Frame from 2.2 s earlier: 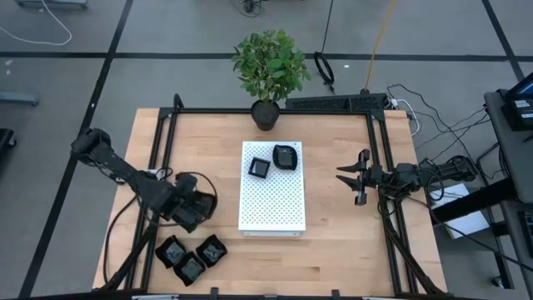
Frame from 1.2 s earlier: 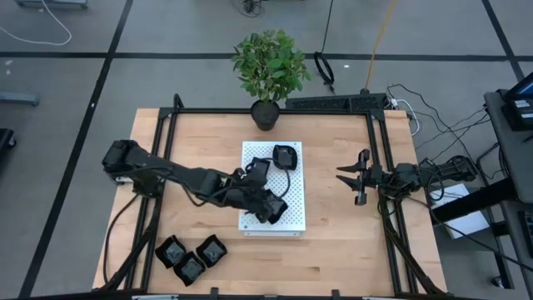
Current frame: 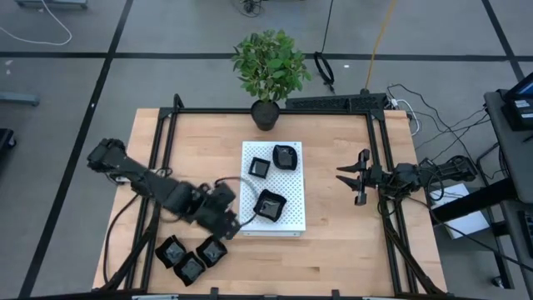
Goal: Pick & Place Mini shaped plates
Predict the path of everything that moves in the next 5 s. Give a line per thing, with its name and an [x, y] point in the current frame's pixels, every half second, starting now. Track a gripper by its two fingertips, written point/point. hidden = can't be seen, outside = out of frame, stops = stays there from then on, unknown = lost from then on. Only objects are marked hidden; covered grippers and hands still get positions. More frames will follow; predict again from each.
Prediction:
black square mini plate: [212, 251] [212, 251] [211, 250] [210, 250] [213, 245] [225, 231] [247, 209] [267, 199] [273, 207] stops
robot's left gripper: [231, 206]/[237, 215] [202, 229]/[210, 235] [198, 240]/[206, 245] [201, 235]/[208, 240] [205, 241]/[206, 241] [216, 219]/[216, 219] [245, 200]/[245, 200] [263, 190]/[263, 190] [266, 195]/[267, 196] [243, 191]/[248, 197] [186, 224]/[193, 225]

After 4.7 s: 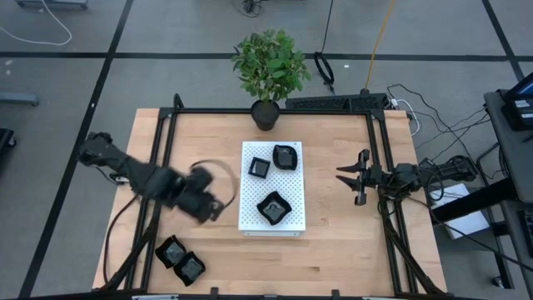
black square mini plate: [171, 252] [171, 252] [171, 252] [171, 252] hidden [185, 223] [198, 209] [235, 192] [272, 183] [273, 197] [274, 206]
robot's left gripper: [210, 194]/[215, 199] [180, 239]/[187, 239] [181, 241]/[188, 240] [178, 244]/[186, 243] [181, 244]/[188, 243] [187, 240]/[188, 240] [206, 221]/[206, 221] [232, 197]/[232, 197] [266, 197]/[266, 197] [267, 214]/[267, 214] [263, 213]/[263, 214]

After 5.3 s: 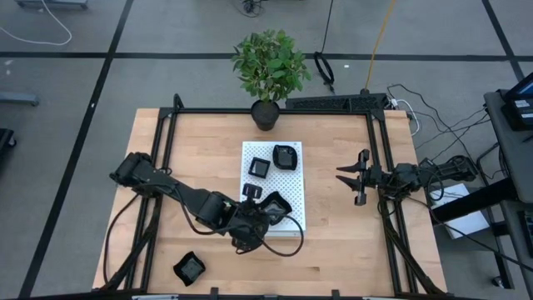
black square mini plate: [189, 268] [189, 268] hidden [189, 268] [189, 268] [199, 260] [216, 245] [238, 221] [263, 192] [270, 202] [272, 206]
robot's left gripper: [264, 211]/[263, 215] [229, 215]/[230, 220] [196, 242]/[202, 246] [180, 260]/[190, 265] [176, 257]/[185, 262] [182, 263]/[184, 265] [206, 250]/[206, 250] [240, 225]/[240, 225] [257, 188]/[257, 188] [263, 198]/[263, 198] [264, 198]/[265, 200]

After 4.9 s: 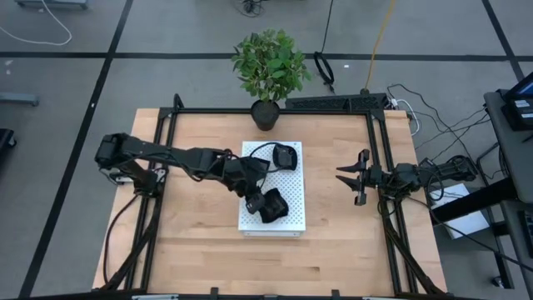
robot's left gripper: [265, 198]/[265, 199] [260, 193]/[262, 198] [224, 172]/[221, 179] [193, 153]/[192, 162] [205, 178]/[204, 186] stops

